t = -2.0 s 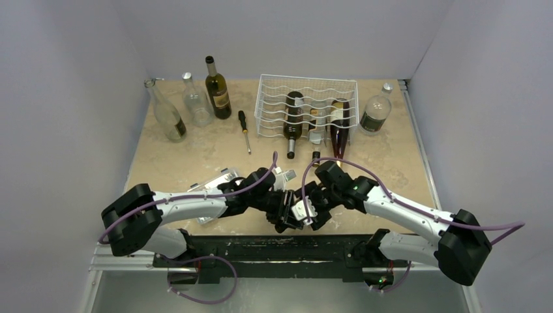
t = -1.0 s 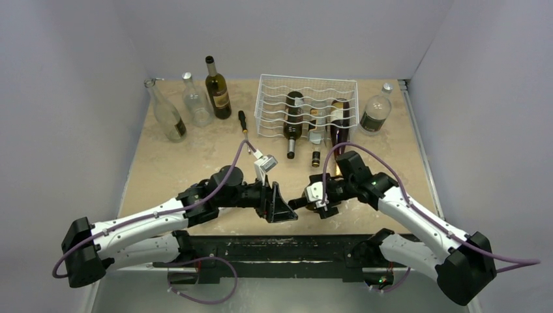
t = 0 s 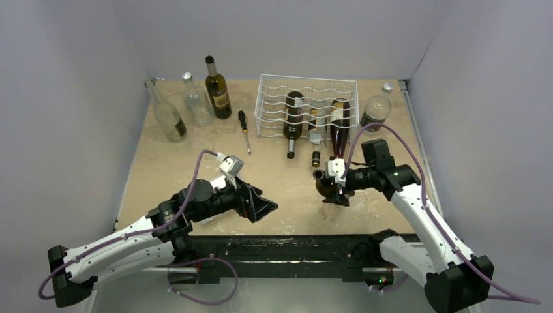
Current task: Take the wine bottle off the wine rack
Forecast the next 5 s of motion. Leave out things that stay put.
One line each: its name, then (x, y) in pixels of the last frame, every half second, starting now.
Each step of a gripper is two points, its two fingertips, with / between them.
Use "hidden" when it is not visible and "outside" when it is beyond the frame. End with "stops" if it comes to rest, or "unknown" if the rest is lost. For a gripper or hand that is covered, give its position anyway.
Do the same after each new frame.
dark green wine bottle with pale label: (327, 184) (344, 175) (362, 166) (368, 153) (375, 140) (380, 131) (383, 130) stops
robot's left gripper: (263, 192)/(277, 205) (259, 193)/(274, 205) (258, 193)/(272, 205) (257, 195)/(272, 206) (255, 196)/(270, 207) stops
robot's right gripper: (322, 200)/(321, 177) (331, 192)/(334, 170) (349, 174)/(356, 155) (358, 151)/(370, 135) (363, 134)/(378, 122) (368, 127)/(385, 120) (372, 124)/(390, 120) (377, 122)/(396, 121) (380, 121)/(398, 122) stops

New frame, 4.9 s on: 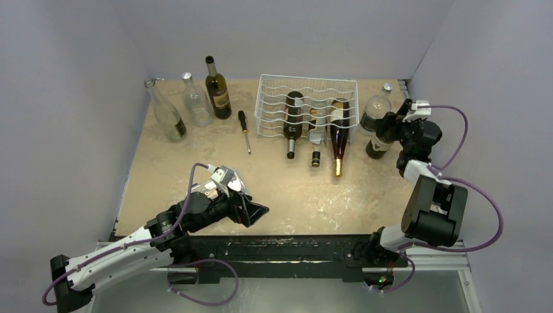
robot's left gripper: (253, 199)/(269, 209) (253, 199)/(268, 209) (253, 199)/(269, 208) (254, 199)/(269, 209) (254, 200)/(270, 209) (254, 197)/(272, 205) (260, 183)/(280, 192) (262, 164)/(286, 172) (273, 144)/(296, 146) (278, 148)/(300, 148) (282, 149)/(298, 149)
robot's right gripper: (378, 119)/(401, 120) (383, 111)/(407, 110) (386, 106)/(413, 103) (383, 109)/(410, 104) (375, 117)/(400, 107) (361, 135)/(382, 122) (353, 149)/(371, 132) stops

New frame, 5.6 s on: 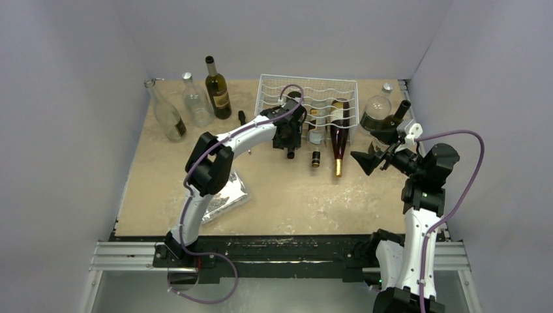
dark wine bottle with brown label: (293, 121) (293, 121) (291, 123) (288, 128) (286, 137) (284, 147) (281, 157) (275, 167) (271, 175) (273, 180) (278, 184)
robot's left gripper: (286, 148)/(297, 148) (290, 150)/(295, 150) (287, 150)/(292, 149) (282, 153)/(288, 153) (279, 162)/(284, 163) (276, 172)/(282, 173) (271, 183)/(277, 184) (262, 195)/(268, 196) (258, 203)/(264, 204) (259, 207)/(265, 208) (263, 212)/(268, 212)
robot's right gripper: (353, 151)/(371, 132) (352, 151)/(371, 133) (352, 151)/(371, 133) (352, 151)/(371, 133) (352, 151)/(371, 133) (352, 151)/(371, 133) (352, 151)/(371, 133) (350, 156)/(367, 136) (341, 172)/(351, 147) (330, 175)/(336, 148) (320, 180)/(322, 151)

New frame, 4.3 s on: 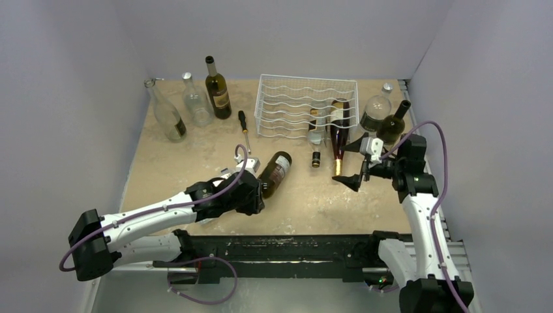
dark wine bottle with brown label: (271, 178) (276, 183) (281, 186) (284, 188) (285, 189) (286, 190) (287, 190) (287, 192) (289, 192) stops
robot's left gripper: (258, 206)/(264, 206) (262, 210)/(267, 210) (265, 215)/(271, 215) (271, 219)/(276, 219) (273, 220)/(278, 220) (275, 219)/(280, 219) (274, 219)/(279, 219) (265, 218)/(283, 218) (251, 213)/(269, 216) (253, 202)/(266, 214) (257, 189)/(267, 214)
robot's right gripper: (332, 176)/(340, 149) (323, 179)/(326, 150) (314, 193)/(312, 165) (305, 201)/(301, 174) (294, 204)/(287, 180) (286, 206)/(277, 186) (284, 201)/(278, 184) (283, 204)/(277, 186) (285, 205)/(279, 185) (287, 204)/(282, 183) (289, 204)/(284, 182)

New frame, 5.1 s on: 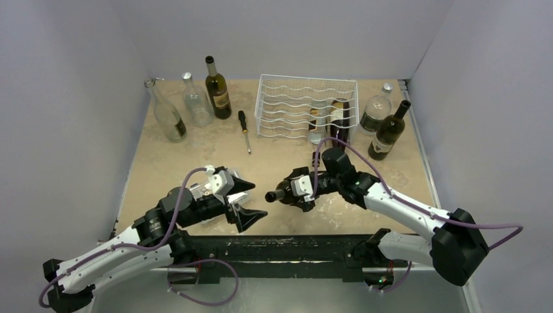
robot's left gripper: (257, 187)/(268, 212) (267, 187)/(278, 212) (275, 178)/(286, 204) (278, 175)/(288, 200) (282, 178)/(292, 200) (285, 177)/(293, 196) (286, 174)/(294, 192) (291, 178)/(294, 184) (288, 176)/(291, 182) (282, 172)/(286, 177) (279, 164)/(283, 168)
robot's right gripper: (289, 203)/(284, 182) (291, 203)/(286, 181) (292, 204)/(287, 182) (292, 202)/(287, 181) (293, 202)/(288, 181) (293, 202)/(288, 181) (294, 202)/(289, 181) (294, 202)/(289, 181) (295, 202)/(288, 175) (307, 193)/(302, 164) (320, 187)/(324, 158)

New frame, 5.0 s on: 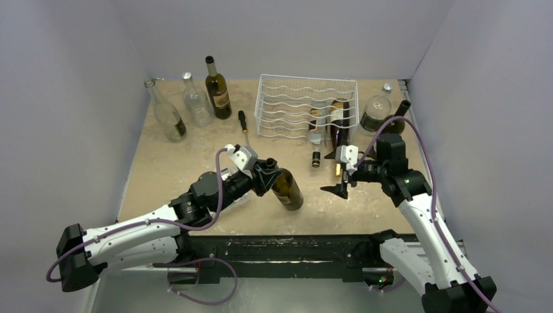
dark wine bottle with brown label: (284, 186) (280, 177) (264, 160) (247, 147) (229, 138) (212, 133) (201, 129) (194, 123) (190, 122) stops
robot's left gripper: (279, 164)/(283, 168) (274, 153)/(279, 156) (256, 132)/(262, 135) (236, 118)/(242, 120) (217, 111)/(223, 112) (201, 106)/(207, 106) (188, 101)/(194, 101) (182, 96)/(188, 96) (177, 94)/(183, 93) (164, 88)/(188, 85) (155, 90)/(182, 83)

